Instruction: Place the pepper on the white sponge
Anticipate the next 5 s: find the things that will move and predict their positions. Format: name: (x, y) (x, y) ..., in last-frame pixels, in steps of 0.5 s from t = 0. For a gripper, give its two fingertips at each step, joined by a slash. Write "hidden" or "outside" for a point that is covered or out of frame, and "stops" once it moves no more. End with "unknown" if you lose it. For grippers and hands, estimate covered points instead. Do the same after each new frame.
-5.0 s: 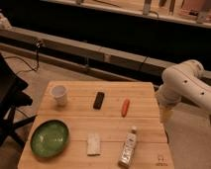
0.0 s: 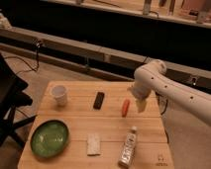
robot's right gripper: (138, 112)/(128, 92) (137, 113)/(126, 94) (136, 115)/(124, 97) (135, 116)/(123, 98) (134, 116)/(122, 99) (134, 117)/(121, 101) (133, 117)/(120, 101) (132, 117)/(119, 102) (131, 117)/(118, 102) stops

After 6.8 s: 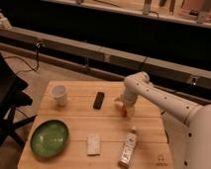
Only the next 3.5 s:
red pepper: (125, 108) (123, 108) (121, 108) (119, 108) (117, 107) (115, 107) (113, 107) (112, 107)
robot's right gripper: (127, 116)/(117, 104) (123, 112)/(121, 110) (122, 111)/(121, 110) (118, 112)/(117, 111) (116, 112)/(115, 111) (115, 112)/(114, 111) (113, 112)/(112, 111) (110, 112)/(110, 111)

